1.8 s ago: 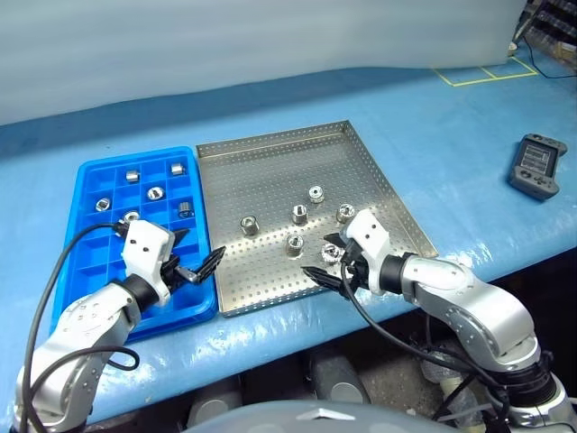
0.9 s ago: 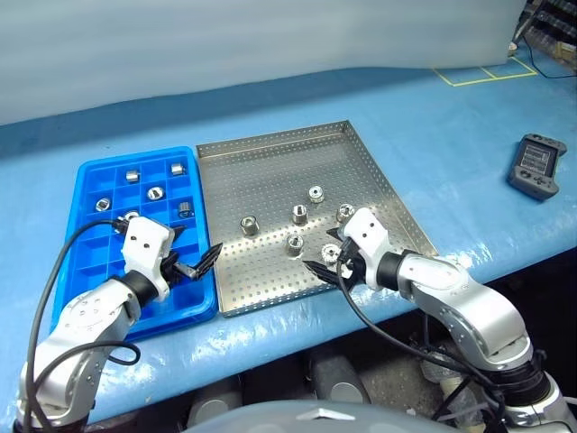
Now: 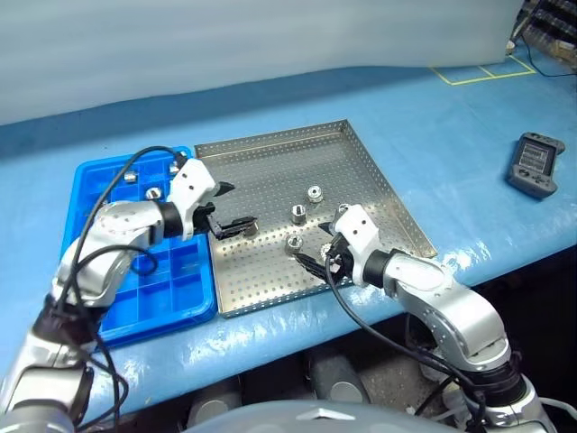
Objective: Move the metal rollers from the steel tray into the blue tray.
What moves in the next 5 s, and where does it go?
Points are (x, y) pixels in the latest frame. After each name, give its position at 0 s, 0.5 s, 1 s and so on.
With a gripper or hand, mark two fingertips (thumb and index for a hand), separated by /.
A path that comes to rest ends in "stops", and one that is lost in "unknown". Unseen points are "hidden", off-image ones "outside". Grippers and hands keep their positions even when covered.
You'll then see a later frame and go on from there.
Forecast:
metal roller: (250, 226) (242, 226) (238, 215) (183, 200) hidden hidden hidden (127, 249) hidden hidden (95, 275)
metal roller: (294, 245) (287, 245) (284, 244) (288, 244) hidden (300, 244) (293, 244) (290, 244) (290, 244) (287, 244) (266, 245)
metal roller: (298, 214) (292, 213) (288, 213) (295, 213) (304, 213) (309, 214) (300, 214) (296, 214) (296, 214) (293, 214) (269, 214)
metal roller: (344, 213) (337, 211) (334, 210) (340, 212) (349, 215) (355, 216) (346, 214) (342, 213) (341, 212) (338, 211) (312, 207)
metal roller: (315, 194) (307, 193) (304, 192) (311, 193) (321, 195) (326, 196) (317, 194) (312, 194) (312, 194) (308, 193) (283, 191)
metal roller: (330, 253) (324, 252) (321, 251) hidden hidden hidden (325, 252) hidden hidden (325, 252) (303, 247)
left gripper: (235, 187)/(258, 219) (237, 205)/(253, 229) (240, 205)/(252, 224) (179, 193)/(197, 199) (113, 216)/(134, 211) (123, 205)/(160, 207) (147, 175)/(196, 179) (121, 178)/(173, 181) (160, 190)/(202, 202) (258, 196)/(281, 225) (261, 226)/(279, 252)
right gripper: (293, 253)/(317, 225) (290, 254)/(316, 226) (284, 255)/(311, 227) (264, 257)/(290, 225) (250, 261)/(274, 226) (256, 259)/(281, 226) (274, 253)/(300, 222) (277, 252)/(303, 222) (286, 255)/(312, 226) (305, 258)/(333, 232) (315, 259)/(346, 237)

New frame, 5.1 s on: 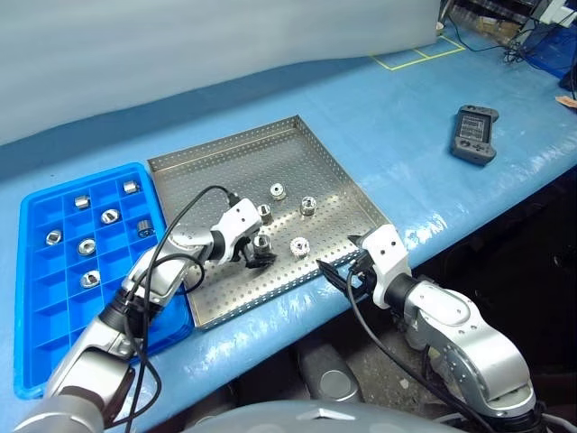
metal roller: (90, 279) (96, 274) (105, 268) (132, 250) (153, 235) (153, 235) hidden hidden (95, 275) (107, 265) (140, 243)
metal roller: (261, 244) (264, 240) (220, 184) (156, 230) (107, 271) hidden hidden hidden (64, 354) (74, 340) hidden
metal roller: (264, 214) (270, 214) (276, 213) (300, 215) (319, 216) (320, 216) (312, 216) (291, 215) (270, 214) (219, 188) (150, 215)
metal roller: (307, 206) (313, 207) (320, 207) (345, 214) (365, 220) (366, 220) (359, 217) (337, 212) (315, 208) (323, 209) (355, 217)
metal roller: (278, 191) (283, 191) (290, 191) (316, 195) (337, 198) (337, 198) (330, 197) (308, 194) (286, 192) (294, 192) (325, 196)
metal roller: (299, 246) (307, 246) (312, 247) hidden hidden hidden hidden hidden (305, 246) (315, 248) hidden
left gripper: (259, 231)/(277, 257) (258, 233)/(270, 250) (210, 184)/(234, 189) (146, 230)/(170, 232) (98, 270)/(123, 272) (91, 269)/(136, 272) (175, 207)/(221, 216) (214, 207)/(246, 217) (254, 208)/(272, 218) (209, 185)/(234, 189) (139, 213)/(168, 213)
right gripper: (316, 260)/(347, 237) (307, 254)/(336, 230) (290, 259)/(317, 231) (267, 265)/(289, 232) (247, 272)/(266, 235) (248, 275)/(267, 237) (290, 256)/(314, 226) (292, 255)/(318, 227) (293, 255)/(322, 228) (276, 258)/(304, 229) (255, 264)/(277, 231)

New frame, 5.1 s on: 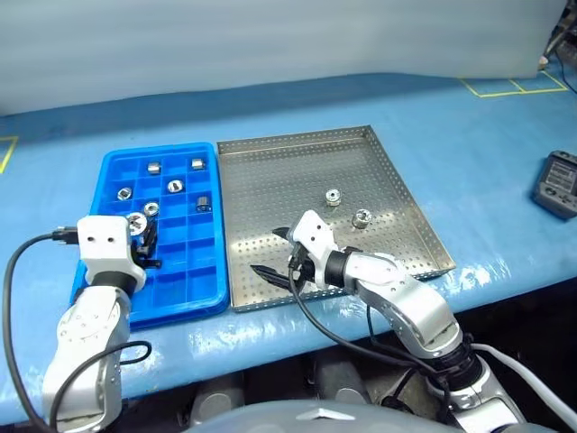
metal roller: (147, 238) (153, 236) (147, 239) (134, 247) (122, 254) (116, 259) (122, 255) (124, 254) (129, 251) (137, 246) (142, 242)
metal roller: hidden hidden hidden hidden (87, 324) (82, 328) (86, 325) (88, 322) (92, 318) (99, 310) (101, 308)
metal roller: (136, 224) (140, 251) (142, 269) (131, 278) (120, 286) (115, 290) (119, 287) (122, 285) (126, 281) (133, 275) (138, 272)
metal roller: (362, 218) (365, 220) (360, 219) (349, 215) (338, 212) (334, 210) (306, 191) (289, 215) (290, 219) (296, 219) (286, 222)
metal roller: (333, 198) (337, 198) (332, 198) (320, 195) (309, 193) (305, 192) (309, 193) (311, 193) (316, 194) (324, 195) (329, 196)
left gripper: (124, 222)/(154, 221) (123, 242)/(159, 242) (142, 241)/(186, 248) (192, 229)/(231, 246) (242, 216)/(276, 244) (254, 226)/(288, 255) (255, 233)/(287, 260) (256, 231)/(289, 258) (254, 233)/(288, 259) (249, 237)/(283, 261) (233, 239)/(269, 259)
right gripper: (251, 265)/(271, 231) (246, 270)/(268, 235) (259, 262)/(281, 231) (288, 241)/(313, 221) (316, 221)/(344, 211) (328, 217)/(345, 203) (321, 217)/(341, 202) (311, 216)/(330, 200) (284, 211)/(305, 194) (274, 218)/(294, 202) (275, 228)/(288, 213)
hand on the right: outside outside outside outside (523, 346)/(510, 345) (340, 198)/(327, 186) (307, 200)/(292, 189) (415, 187)/(408, 179) outside outside outside

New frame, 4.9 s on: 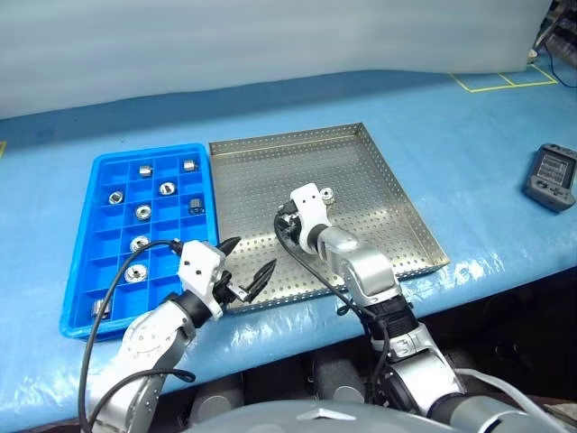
metal roller: (140, 244) (153, 237) (164, 231) (178, 224) (188, 219) (176, 225) (143, 242) (130, 250) (132, 249) stops
metal roller: (101, 308) hidden hidden hidden (145, 271) (135, 278) (105, 305) (92, 318) (94, 315) (97, 313) (98, 312)
metal roller: (135, 273) (147, 265) (158, 259) (171, 251) (180, 245) (170, 251) (139, 271) (126, 281) (129, 279) stops
metal roller: (294, 223) (252, 217) (217, 217) (216, 217) (217, 216) (205, 222) (173, 236) (160, 243) (162, 241) stops
metal roller: (326, 196) (340, 199) (352, 202) (366, 207) (376, 210) (365, 206) (331, 196) (318, 193) (342, 197) (365, 201) (374, 214)
metal roller: hidden hidden (363, 263) (375, 269) (383, 272) (380, 272) hidden hidden hidden hidden hidden
left gripper: (241, 237)/(276, 259) (201, 245)/(243, 258) (167, 253)/(215, 258) (156, 262)/(206, 265) (151, 267)/(203, 268) (174, 245)/(223, 251) (215, 224)/(256, 240) (233, 222)/(270, 242) (230, 224)/(268, 243) stops
right gripper: (283, 229)/(297, 214) (241, 222)/(255, 208) (205, 221)/(221, 208) (204, 222)/(220, 208) (197, 218)/(219, 203) (196, 196)/(218, 178) (264, 177)/(287, 165) (298, 193)/(323, 180) (297, 198)/(321, 184) (295, 202)/(319, 187) (300, 191)/(325, 178)

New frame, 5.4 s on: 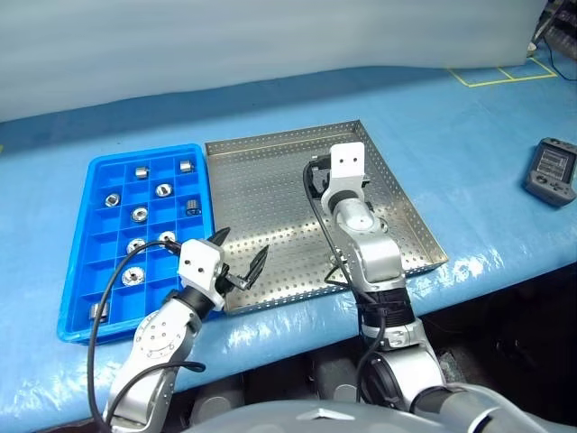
metal roller: (136, 246) (133, 248) (131, 250) (130, 250) (139, 245) (153, 236) (155, 235) (145, 241) (135, 247) (130, 250) (128, 251)
metal roller: (133, 276) (131, 278) (129, 279) (127, 280) (135, 274) (149, 265) (151, 264) (142, 270) (133, 276) (128, 280) (125, 281)
metal roller: (167, 239) (164, 241) (162, 242) (161, 243) (169, 238) (183, 232) (185, 231) (175, 235) (166, 240) (161, 242) (159, 244)
metal roller: (379, 226) (370, 219) (366, 219) (356, 209) (285, 191) (218, 213) (203, 241) hidden hidden hidden hidden
metal roller: (339, 257) (336, 254) (335, 253) (334, 253) hidden (359, 261) (355, 259) (347, 256) (339, 252) (334, 249) (332, 247)
left gripper: (230, 227)/(269, 244) (234, 228)/(272, 246) (236, 228)/(274, 246) (235, 228)/(273, 247) (203, 236)/(244, 250) (167, 252)/(213, 261) (165, 254)/(212, 263) (185, 243)/(229, 256) (206, 232)/(247, 249) (215, 229)/(256, 248) (218, 232)/(259, 252)
right gripper: (306, 180)/(332, 168) (338, 196)/(365, 187) (346, 213)/(372, 202) (341, 209)/(364, 196) (272, 195)/(292, 181) (208, 222)/(226, 206) (208, 252)/(228, 232) (248, 249)/(272, 230) (289, 246)/(317, 229) (311, 249)/(336, 231) (323, 256)/(337, 235)

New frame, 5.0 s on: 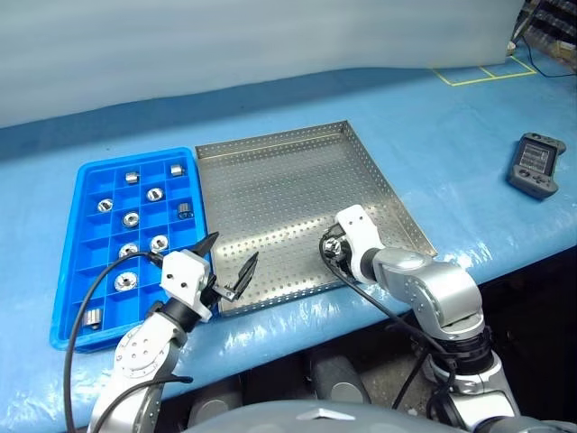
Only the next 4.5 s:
metal roller: (128, 251) (145, 241) (166, 229) (174, 225) (180, 222) (180, 222) stops
metal roller: (92, 318) (107, 303) (126, 286) (134, 280) stops
metal roller: (125, 281) (141, 271) (160, 257) (168, 252) stops
metal roller: (159, 244) (175, 236) (195, 226) (203, 223) stops
metal roller: (332, 247) (279, 232) (217, 214) (202, 243) (197, 270) stops
left gripper: (218, 232)/(259, 252) (178, 250)/(225, 261) (127, 272)/(182, 273) (118, 277)/(177, 277) (122, 275)/(181, 276) (128, 271)/(186, 273) (132, 268)/(188, 272) stops
right gripper: (323, 256)/(337, 235) (271, 242)/(286, 221) (210, 226)/(225, 203) (193, 257)/(212, 233) (188, 286)/(209, 259) (188, 294)/(206, 257) (188, 295)/(204, 253) stops
hand on the right: outside outside outside outside (534, 258)/(523, 243) (291, 194)/(287, 186) (179, 209)/(173, 200) (166, 213)/(160, 205) (173, 217)/(166, 211) (176, 224)/(169, 216)

